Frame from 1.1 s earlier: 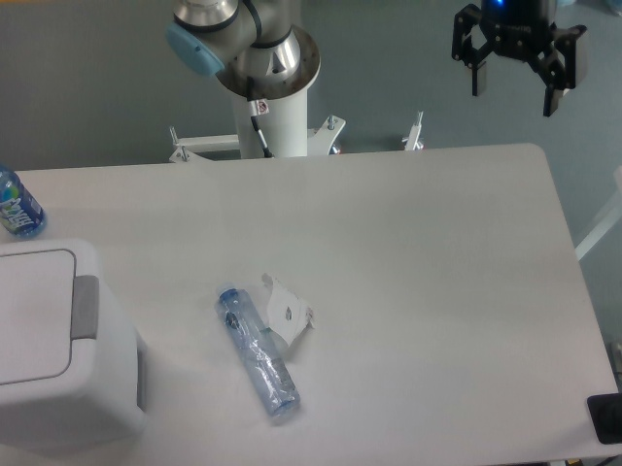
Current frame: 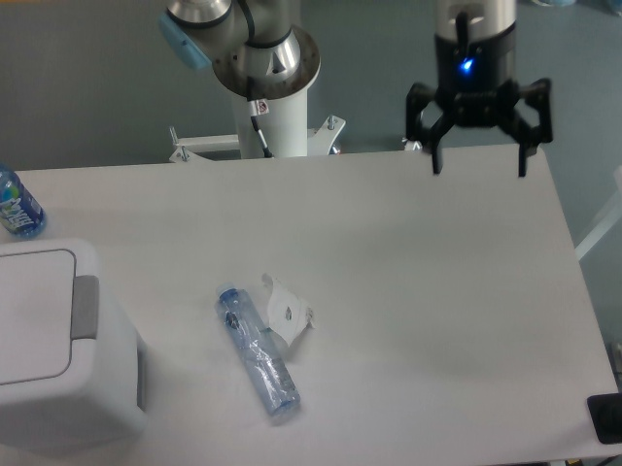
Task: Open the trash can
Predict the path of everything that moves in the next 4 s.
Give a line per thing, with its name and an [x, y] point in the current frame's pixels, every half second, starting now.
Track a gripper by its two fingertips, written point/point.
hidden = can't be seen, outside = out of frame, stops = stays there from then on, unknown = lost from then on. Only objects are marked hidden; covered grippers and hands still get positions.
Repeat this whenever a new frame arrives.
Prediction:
gripper: [529, 168]/[451, 167] [423, 242]/[346, 249] [297, 299]/[220, 308] [223, 310]/[144, 310] [194, 321]/[114, 321] [192, 322]/[113, 323] [187, 323]/[108, 323] [187, 323]/[107, 323] [294, 296]/[207, 298]

